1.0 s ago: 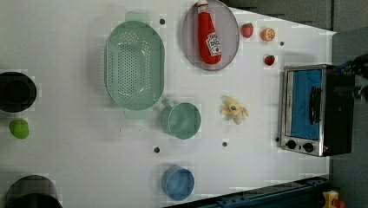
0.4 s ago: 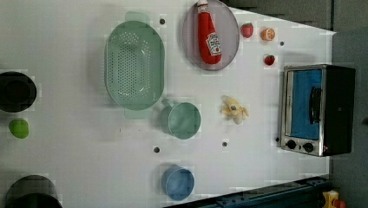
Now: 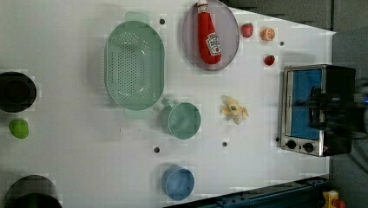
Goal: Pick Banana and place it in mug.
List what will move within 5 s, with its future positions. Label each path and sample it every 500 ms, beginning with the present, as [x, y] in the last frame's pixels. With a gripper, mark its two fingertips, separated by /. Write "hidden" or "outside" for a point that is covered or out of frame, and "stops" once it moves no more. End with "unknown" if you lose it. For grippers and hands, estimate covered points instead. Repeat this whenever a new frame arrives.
peeled toy banana: [234, 110] [234, 110] [234, 110] [234, 110] [232, 106] [245, 113] [238, 119] [232, 125] [226, 130] [195, 119] [182, 122]
black robot gripper: [293, 104]/[304, 126] [245, 114]/[263, 128] [228, 108]/[244, 119] [222, 110]/[238, 118] [225, 111]/[233, 113] [239, 116]/[245, 118] [232, 122]/[238, 124] [225, 127]/[231, 130] [219, 133]/[225, 136] [187, 120]/[195, 126] [181, 113]/[196, 134]

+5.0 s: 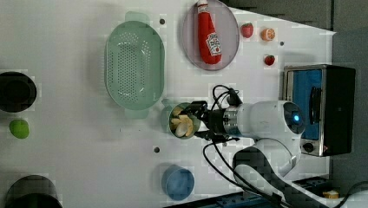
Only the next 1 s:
black robot gripper: [179, 114]/[194, 134] [204, 109]/[219, 131] [285, 87]/[296, 117]

